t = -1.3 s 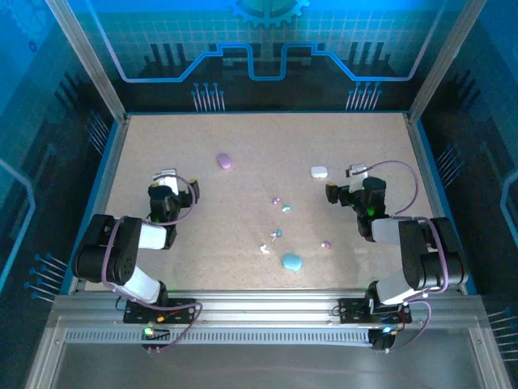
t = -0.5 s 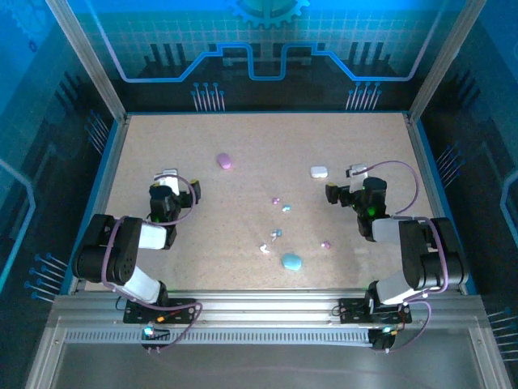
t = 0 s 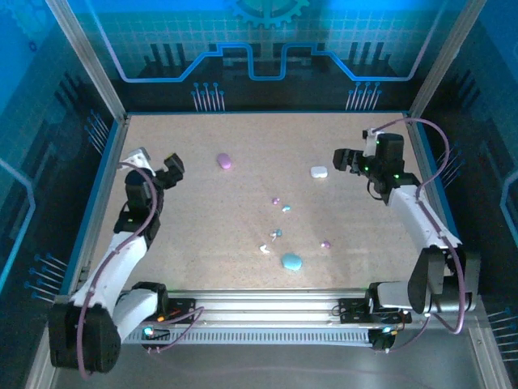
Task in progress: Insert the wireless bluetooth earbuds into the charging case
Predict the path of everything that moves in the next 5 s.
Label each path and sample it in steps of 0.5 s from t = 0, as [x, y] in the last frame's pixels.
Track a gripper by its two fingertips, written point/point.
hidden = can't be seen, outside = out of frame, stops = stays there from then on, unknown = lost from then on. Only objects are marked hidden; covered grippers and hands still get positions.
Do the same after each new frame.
light blue charging case: [291, 262] [291, 262] [291, 262] [291, 262] hidden hidden hidden [274, 195] [273, 192] [273, 186] [273, 181]
robot's left gripper: [144, 169]/[171, 156] [193, 203]/[211, 191] [201, 217]/[219, 204] [207, 222]/[225, 211] [217, 232]/[235, 224] [216, 234]/[235, 226] [215, 234]/[235, 225] [245, 201]/[260, 196] [263, 195]/[269, 194] [266, 190]/[268, 189] [268, 180]/[269, 178]
robot's right gripper: [339, 155]/[365, 158] [297, 217]/[313, 216] [284, 252]/[301, 247] [279, 264]/[295, 256] [282, 270]/[297, 258] [285, 275]/[296, 262] [283, 269]/[290, 260] [276, 210]/[281, 200] [266, 204]/[270, 193] [275, 200]/[285, 179] [277, 192]/[283, 174]

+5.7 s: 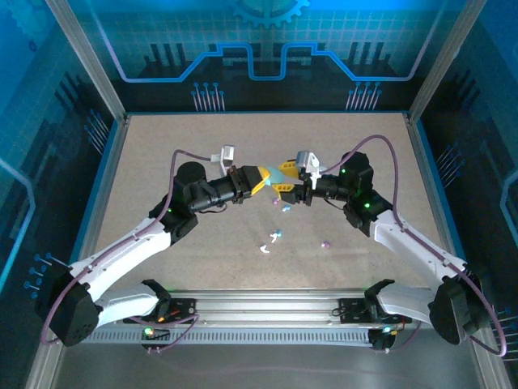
robot's left gripper: [268, 177]/[269, 174] [263, 179]/[270, 175] [258, 177]/[266, 192] [264, 179]/[270, 191] [266, 182]/[270, 192] [267, 183]/[271, 192] [267, 182]/[271, 191] [269, 185]/[273, 193] [272, 186]/[275, 195] [272, 181]/[279, 199] [272, 182]/[278, 201]
robot's right gripper: [273, 185]/[277, 171] [274, 183]/[275, 173] [271, 185]/[270, 176] [272, 186]/[270, 178] [273, 190]/[271, 181] [275, 191]/[273, 180] [277, 186]/[276, 175] stops

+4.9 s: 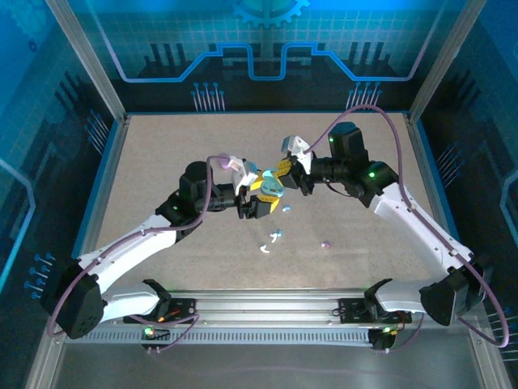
light blue charging case: [272, 184] [272, 185] [272, 185] [272, 185] [272, 185] [272, 183] [262, 183] [253, 181] [247, 181] stops
robot's left gripper: [272, 181]/[278, 199] [273, 182]/[278, 200] [274, 183]/[279, 200] [275, 185]/[279, 200] [275, 187]/[279, 198] [276, 186]/[279, 197] [268, 189]/[272, 198] [253, 182]/[259, 191] [250, 183]/[256, 193] stops
robot's right gripper: [274, 175]/[275, 172] [273, 176]/[274, 173] [273, 176]/[274, 173] [273, 177]/[274, 174] [273, 176]/[274, 172] [273, 174]/[277, 164] [283, 163]/[292, 149] [301, 190]/[310, 192] [283, 209]/[293, 212] [281, 209]/[291, 212] [280, 204]/[289, 207]

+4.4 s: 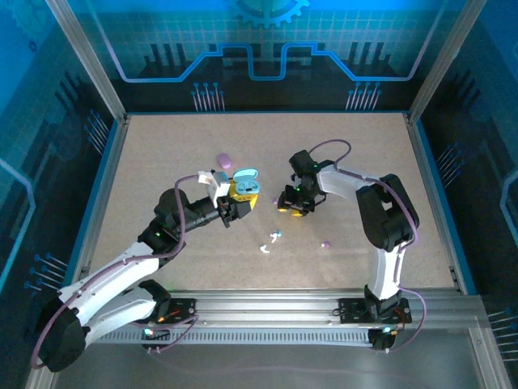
blue earbud one: hidden hidden hidden [286, 208] [283, 208] [285, 211] [288, 215] [290, 217] [290, 216] [283, 201] [273, 180]
robot's right gripper: [282, 210]/[292, 213] [280, 205]/[289, 208] [282, 204]/[290, 206] [281, 204]/[289, 206] [280, 205]/[285, 206] [282, 209]/[286, 209] [285, 216]/[292, 215] [286, 216]/[292, 215] [287, 216]/[292, 215] [280, 195]/[284, 196] [270, 174]/[272, 177]

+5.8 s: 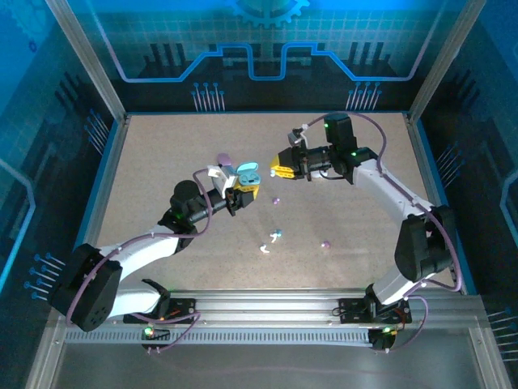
light blue charging case: [248, 174] [250, 175] [252, 175] [255, 175] [257, 175] [259, 174] stops
blue earbud one: [273, 173] [273, 169] [270, 173] [267, 176] [264, 177] [261, 177] [260, 176] [259, 176] [259, 177] [260, 177] hidden
robot's left gripper: [250, 177]/[257, 185] [253, 177]/[259, 186] [256, 178]/[263, 187] [257, 177]/[263, 186] [261, 177]/[267, 186] [263, 175]/[270, 184] stops
robot's right gripper: [271, 166]/[272, 170] [271, 163]/[272, 167] [269, 164]/[270, 168] [267, 170]/[268, 172] [261, 170]/[263, 172] [260, 171]/[262, 173] [258, 170]/[261, 172] [257, 171]/[260, 172] [256, 172]/[261, 173] [258, 171]/[266, 173] [260, 172]/[268, 174]

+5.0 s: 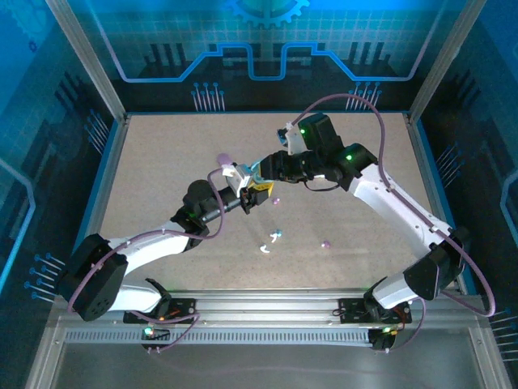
light blue charging case: [261, 173] [261, 173] [261, 173] [262, 173] [254, 172] [244, 172] [236, 175] stops
blue earbud one: hidden hidden [263, 177] hidden hidden [248, 177] [242, 180] stops
robot's left gripper: [265, 173]/[272, 182] [265, 173]/[272, 182] [265, 174]/[272, 183] [266, 172]/[273, 182] [265, 172]/[272, 181] [246, 173]/[254, 182] [239, 178]/[247, 187] stops
robot's right gripper: [260, 172]/[268, 174] [260, 173]/[266, 174] [261, 169]/[267, 170] [259, 173]/[265, 173] [265, 170]/[274, 170] [304, 194]/[312, 196] [279, 229]/[288, 230] [278, 232]/[286, 232] [278, 234]/[286, 234] [288, 233]/[296, 232] [293, 227]/[302, 227]

